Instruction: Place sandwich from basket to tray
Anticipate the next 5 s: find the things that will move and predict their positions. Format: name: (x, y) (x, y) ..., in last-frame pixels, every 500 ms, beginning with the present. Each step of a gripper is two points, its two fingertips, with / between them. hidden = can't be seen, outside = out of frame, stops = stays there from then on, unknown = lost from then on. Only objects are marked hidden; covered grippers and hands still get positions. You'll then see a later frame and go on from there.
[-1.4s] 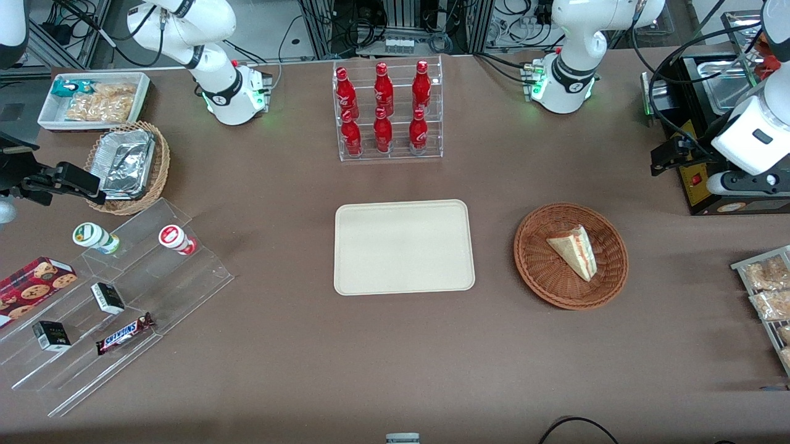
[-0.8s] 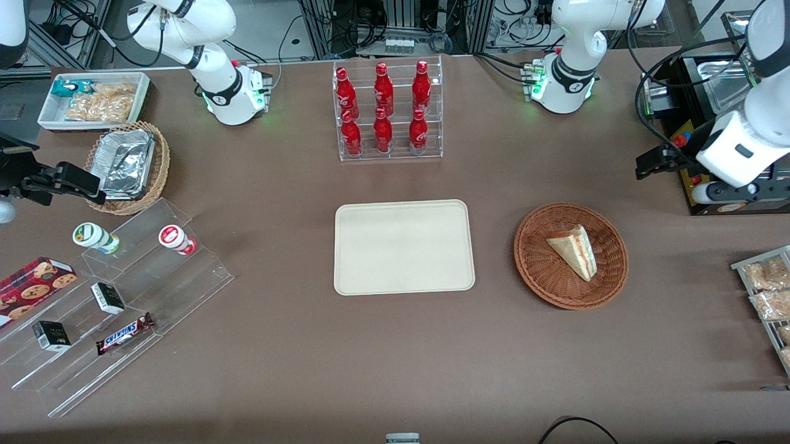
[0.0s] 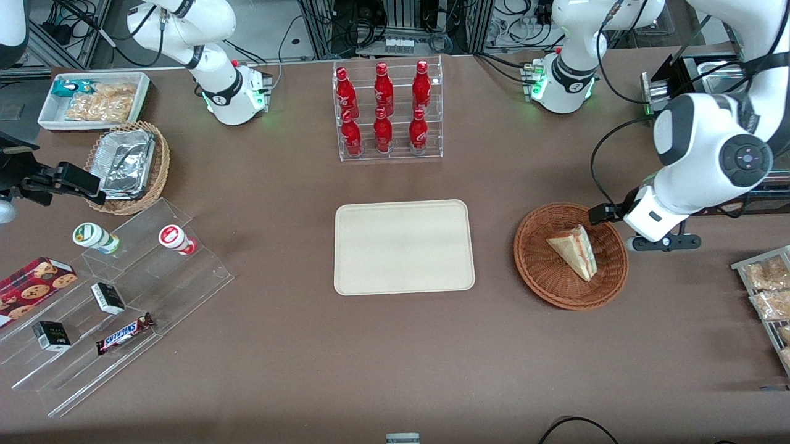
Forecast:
triangular sandwich: (574, 252) (574, 252) (574, 252) (574, 252) (572, 250) (541, 250) (474, 251) (425, 250) (404, 249) stops
gripper: (593, 222)/(631, 220) (573, 235)/(604, 222) (570, 249)/(591, 227) (565, 252)/(580, 232) (573, 245)/(580, 239) (549, 234)/(554, 233) (471, 236)/(477, 235) (416, 233)/(421, 232) (401, 235)/(407, 234) (389, 238)/(418, 231) (417, 230)/(454, 219)

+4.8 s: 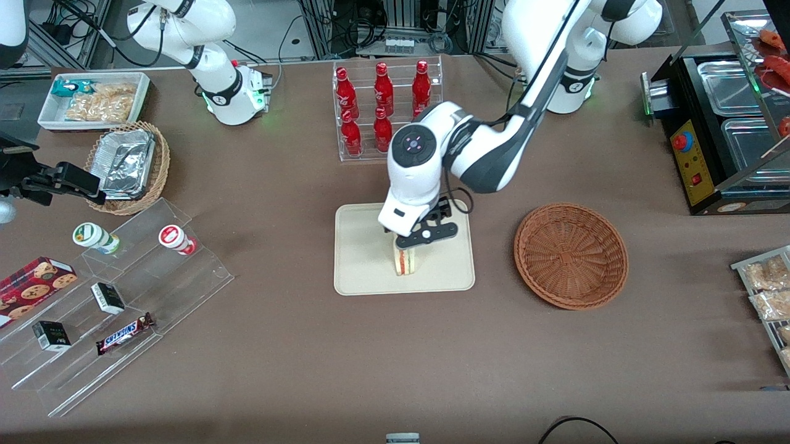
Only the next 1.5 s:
gripper: (400, 232)/(435, 223) (442, 238)/(479, 226) (523, 233)/(565, 225) (588, 193)/(634, 195)

